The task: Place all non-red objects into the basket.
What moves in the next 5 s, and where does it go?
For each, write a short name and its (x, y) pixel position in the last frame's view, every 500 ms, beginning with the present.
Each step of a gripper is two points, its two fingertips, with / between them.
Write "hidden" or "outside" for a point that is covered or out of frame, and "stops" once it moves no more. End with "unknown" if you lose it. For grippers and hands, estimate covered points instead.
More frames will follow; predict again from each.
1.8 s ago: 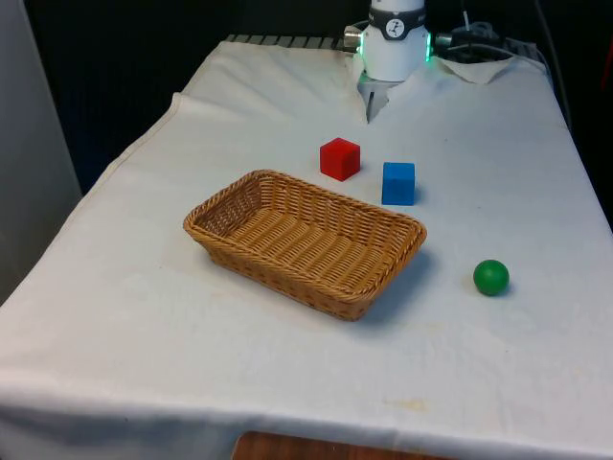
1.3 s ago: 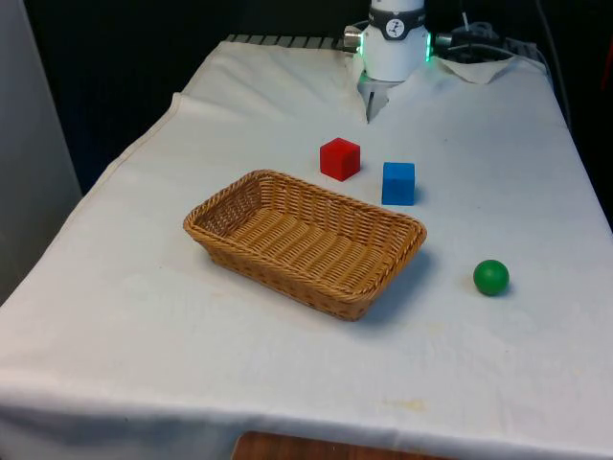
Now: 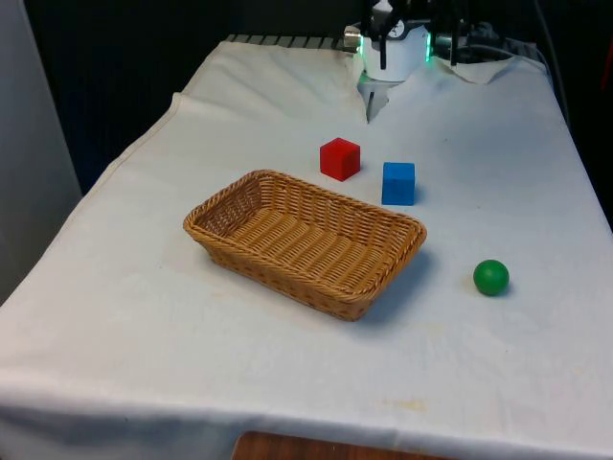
blue cube: (398, 184) (398, 184) (398, 184) (398, 184) (398, 184) (398, 184) (398, 184) (398, 184) (397, 184) (396, 182) (396, 171)
black two-finger gripper: (383, 68)/(453, 65) (384, 95)/(451, 92) (381, 118)/(447, 117) (378, 136)/(442, 136) (370, 150)/(433, 149) (369, 159)/(430, 157) (369, 169)/(430, 166) (370, 178)/(428, 176) (374, 185)/(420, 184) (377, 189)/(415, 188) (377, 177)/(415, 177)

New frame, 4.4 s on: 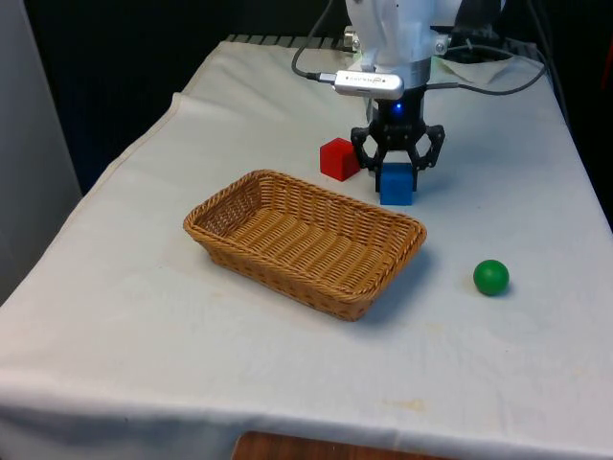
blue cube: (397, 184) (396, 173) (396, 162) (394, 149) (389, 136) (371, 127) (348, 129) (330, 140) (310, 153) (297, 173) (286, 193)
black two-finger gripper: (377, 191)/(415, 190) (377, 180)/(415, 179) (377, 169)/(415, 168) (375, 157)/(414, 157) (368, 143)/(408, 144) (351, 134)/(390, 136) (328, 135)/(368, 138) (310, 146)/(351, 150) (291, 159)/(331, 164) (278, 177)/(318, 184) (266, 195)/(305, 204)

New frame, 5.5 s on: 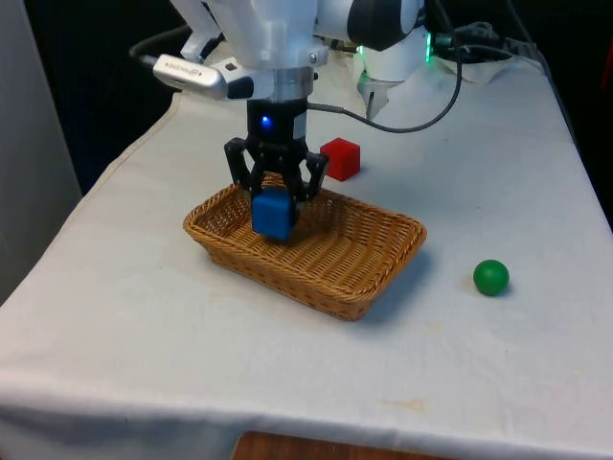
black two-finger gripper: (254, 214)/(293, 224) (251, 202)/(300, 213) (249, 190)/(307, 202) (253, 179)/(319, 191) (280, 166)/(350, 180) (309, 156)/(384, 169) (343, 149)/(421, 160) (375, 147)/(456, 155) (402, 163)/(485, 168) (434, 181)/(516, 183) (463, 204)/(546, 204)

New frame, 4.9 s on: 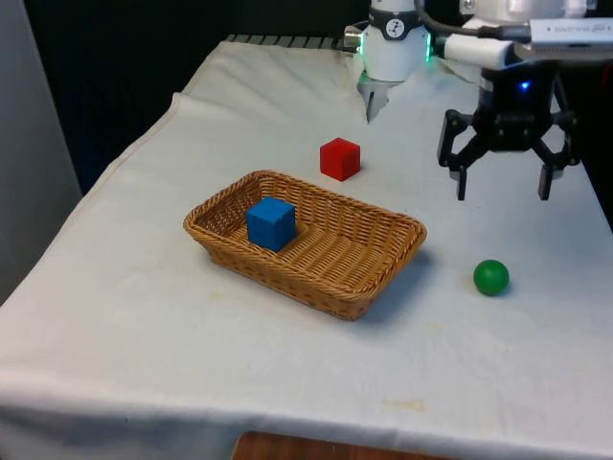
green ball: (491, 278) (491, 278) (491, 278) (491, 278) (491, 278) (491, 278) (490, 278) (486, 273) (475, 248) (464, 223) (445, 208)
black two-finger gripper: (461, 199)/(544, 199) (473, 225)/(555, 223) (478, 243)/(556, 241) (473, 260)/(550, 257) (462, 274)/(538, 270) (458, 282)/(526, 278) (465, 287)/(517, 283) (468, 285)/(507, 282) (456, 261)/(496, 257) (444, 236)/(485, 233) (425, 221)/(467, 218)

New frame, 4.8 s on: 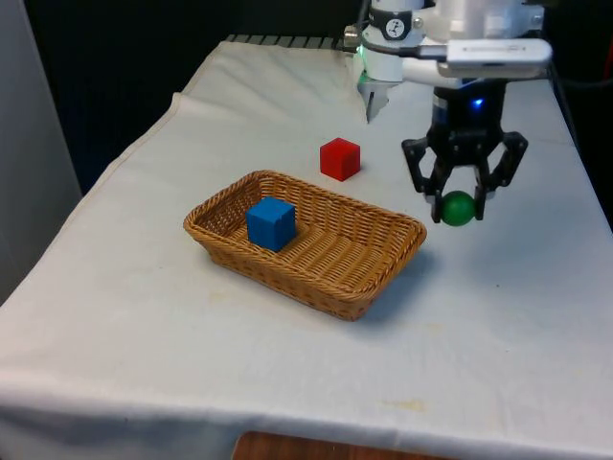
green ball: (457, 208) (427, 207) (396, 206) (374, 210) (363, 223) (353, 235) (356, 239) (364, 237) stops
black two-finger gripper: (437, 221)/(479, 218) (407, 220)/(448, 217) (377, 218)/(418, 216) (354, 221)/(395, 220) (342, 231)/(385, 230) (330, 241)/(374, 239) (316, 240)/(377, 239) (311, 226)/(384, 225) (311, 207)/(386, 207) (309, 185)/(384, 185) (311, 157)/(385, 157)

